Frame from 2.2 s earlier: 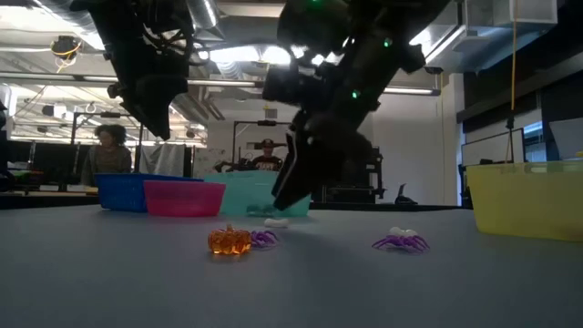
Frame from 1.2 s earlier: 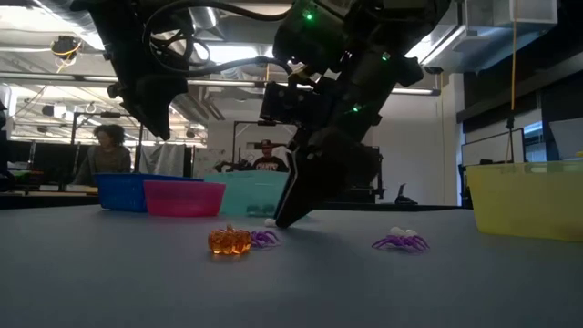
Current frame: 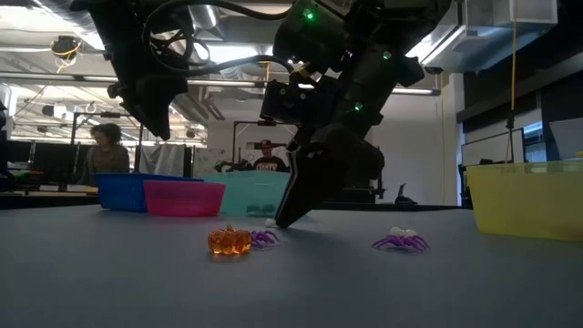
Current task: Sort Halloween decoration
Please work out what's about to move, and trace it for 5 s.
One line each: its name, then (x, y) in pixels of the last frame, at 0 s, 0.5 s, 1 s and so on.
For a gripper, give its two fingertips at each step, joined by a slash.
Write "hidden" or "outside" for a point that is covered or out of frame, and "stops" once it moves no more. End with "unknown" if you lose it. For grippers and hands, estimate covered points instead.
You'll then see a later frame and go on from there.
white toy bone: (277, 223) (231, 165) (201, 116) (198, 134) (192, 162) (192, 163) hidden hidden hidden hidden hidden
robot's right gripper: (282, 225)/(281, 224) (229, 161)/(229, 160) (200, 106)/(201, 106) (199, 134)/(200, 134) (196, 158)/(198, 158) (196, 161)/(202, 158) (205, 173)/(210, 169) (237, 135)/(238, 133) (344, 150)/(339, 149) (433, 144)/(409, 149) (460, 187)/(411, 184)

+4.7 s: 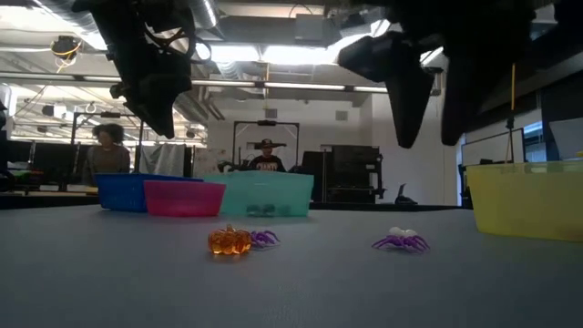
purple toy spider: (401, 243) (399, 241) (397, 239) (394, 241) (394, 241) (398, 242) (399, 243) (355, 245) (343, 246) stops
robot's right gripper: (442, 145)/(406, 147) (430, 191)/(383, 186) (423, 239)/(377, 228) (417, 251)/(376, 241) (417, 251)/(377, 242) (412, 250)/(382, 244) (406, 249)/(387, 245) (390, 211)/(371, 208) (384, 153)/(365, 154) (359, 161)/(329, 161) (372, 242)/(327, 234)

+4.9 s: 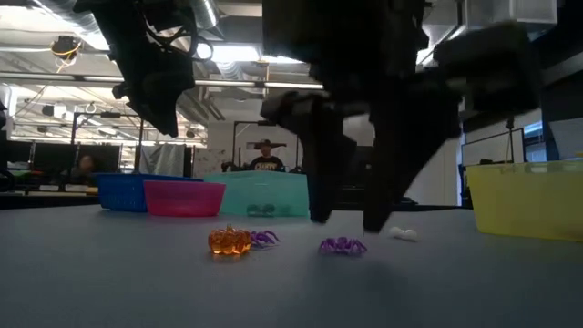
purple toy spider: (343, 246) (343, 247) (342, 249) (283, 242) stops
purple toy spider: (260, 239) (260, 239) (260, 239) (230, 234) stops
robot's left gripper: (168, 135)/(176, 136) (168, 135)/(176, 136) (168, 135)/(176, 136) (168, 135)/(176, 136) (186, 132)/(191, 129) (232, 54)/(228, 39) (256, 79)/(241, 45) (259, 185)/(234, 182) (250, 221)/(223, 225) (246, 234)/(219, 241) (241, 236)/(220, 241)
robot's right gripper: (367, 225)/(321, 218) (372, 249)/(336, 244) (363, 247)/(344, 245) (354, 246)/(353, 246) (365, 230)/(365, 230) (419, 139)/(419, 139) (446, 120)/(446, 120) (454, 150)/(454, 150) (435, 145)/(435, 145) (431, 144)/(431, 144) (430, 143)/(430, 143)

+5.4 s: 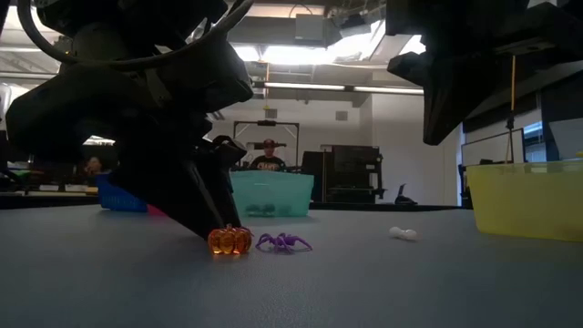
purple toy spider: (230, 234) (230, 234) (232, 234) (244, 234) stops
robot's left gripper: (239, 237)/(222, 241) (238, 237)/(224, 240) (238, 236)/(227, 239) (261, 218)/(252, 218) (259, 219)/(252, 218) (267, 216)/(259, 215) (258, 236)/(246, 237) (257, 242)/(249, 245) (255, 244)/(251, 245) (254, 244)/(250, 245) (257, 240)/(253, 240)

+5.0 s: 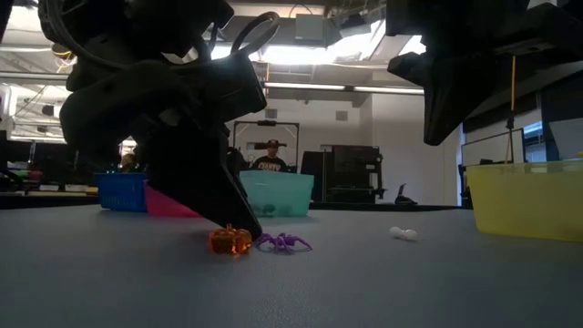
purple toy spider: (244, 235) (240, 220) (295, 162) hidden hidden hidden (516, 136) hidden hidden hidden hidden
robot's left gripper: (257, 240)/(253, 240) (260, 223)/(257, 220) (312, 159)/(312, 152) (358, 78)/(362, 68) (463, 33)/(471, 23) (518, 103)/(530, 97) (512, 118)/(530, 109) (503, 119)/(533, 102) (447, 97)/(467, 82) (320, 110)/(314, 88) (251, 126)/(220, 100)
robot's right gripper: (430, 144)/(430, 144) (432, 144)/(431, 144) (445, 123)/(445, 123) (446, 76)/(446, 76) (452, 31)/(452, 31) stops

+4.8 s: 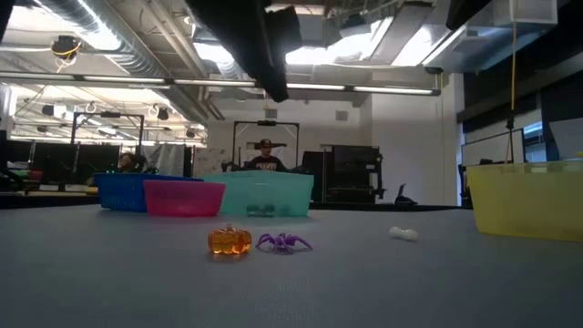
orange translucent pumpkin: (230, 241) (230, 241) (230, 241) (230, 241) (230, 241) (230, 241) (230, 241) (225, 231) (290, 155) (366, 91) (388, 78)
robot's left gripper: (284, 100)/(264, 72) (254, 190)/(228, 178) (243, 236)/(221, 238) (241, 247)/(221, 250) (246, 245)/(231, 248) (242, 256)/(227, 262) (238, 259)/(227, 263) (239, 240)/(232, 240) (305, 166)/(305, 160) (374, 98)/(379, 94) (396, 78)/(404, 73)
robot's right gripper: (452, 28)/(452, 28) (450, 26)/(450, 26) (449, 26)/(449, 26) (448, 25)/(448, 25) (448, 25)/(448, 25) (448, 25)/(448, 25) (448, 25)/(448, 25) (448, 25)/(448, 25) (448, 25)/(448, 25) (482, 42)/(482, 42) (449, 45)/(449, 45)

